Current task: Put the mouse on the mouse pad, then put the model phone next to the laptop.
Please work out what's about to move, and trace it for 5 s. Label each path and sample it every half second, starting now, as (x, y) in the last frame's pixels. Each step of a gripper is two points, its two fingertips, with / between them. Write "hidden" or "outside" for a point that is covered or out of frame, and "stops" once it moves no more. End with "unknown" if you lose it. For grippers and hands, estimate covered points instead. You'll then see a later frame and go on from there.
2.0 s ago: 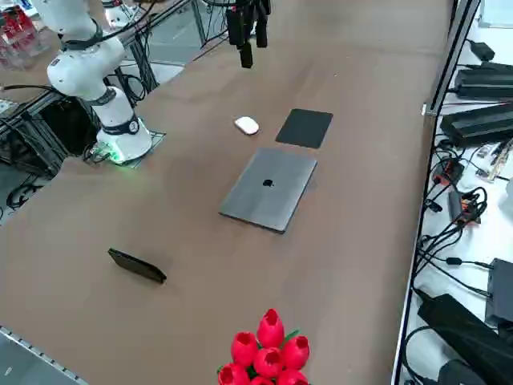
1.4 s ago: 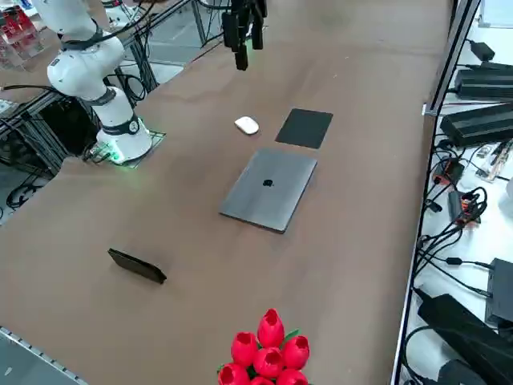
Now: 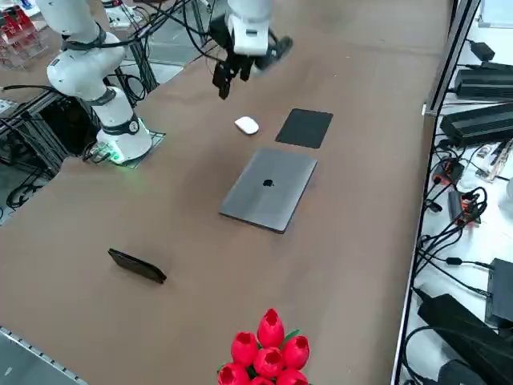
gripper: (222, 97)/(243, 79) (231, 109)/(250, 95) (237, 112)/(256, 101) (238, 122)/(257, 111) (235, 126)/(255, 116) (237, 129)/(256, 120) stops

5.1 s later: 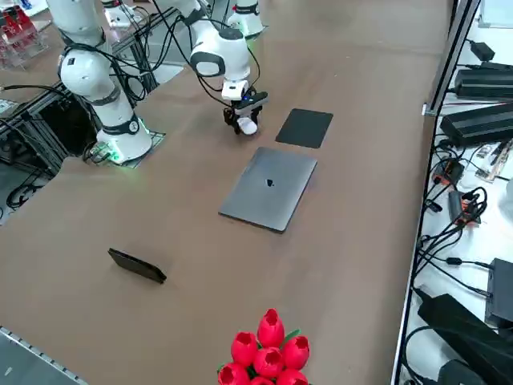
white computer mouse: (247, 125) (252, 120) (265, 110) (283, 101) (293, 108) (303, 116) (307, 121) stops
gripper: (238, 133)/(255, 124) (241, 130)/(256, 122) (256, 119)/(270, 110) (276, 107)/(288, 96) (299, 121)/(307, 109) (302, 126)/(308, 115) (306, 131)/(312, 118) (305, 132)/(312, 118) (308, 126)/(316, 111) (304, 104)/(317, 88) (265, 123)/(286, 106)

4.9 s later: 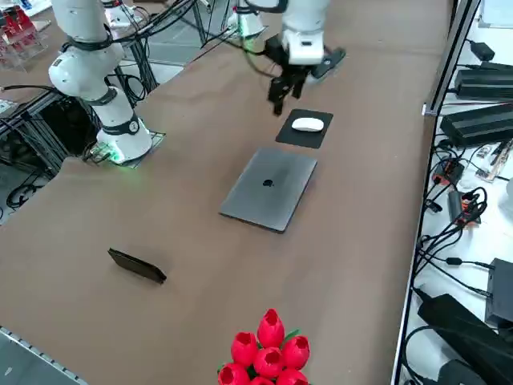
dark green model phone: (137, 266) (137, 266) (137, 266) (137, 266) (137, 266) (137, 266) (137, 266) (141, 264) (158, 256) (185, 246) (212, 235)
gripper: (277, 114)/(296, 97) (223, 156)/(246, 137) (162, 207)/(186, 179) (134, 228)/(157, 201) (109, 259)/(132, 230) (109, 274)/(131, 246) (118, 280)/(137, 254) (133, 274)/(140, 264) (153, 260)/(156, 255) (194, 217)/(196, 212) (224, 220)/(226, 215)

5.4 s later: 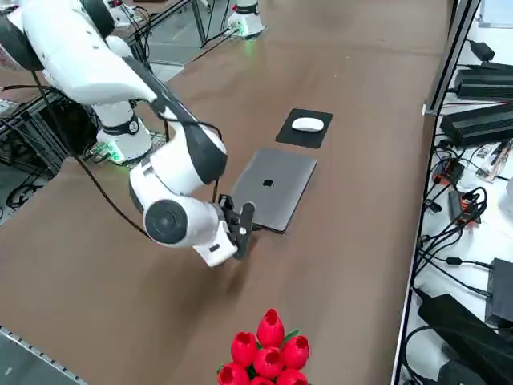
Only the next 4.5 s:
dark green model phone: (232, 227) (233, 232) (234, 237) (233, 240) stops
gripper: (230, 226)/(232, 221) (233, 229)/(234, 223) (235, 232)/(236, 226) (232, 241)/(235, 226) (210, 274)/(217, 241) (207, 273)/(214, 236) (245, 207)/(254, 174) (268, 134)/(280, 109) (256, 57)/(269, 39) (241, 60)/(256, 43)

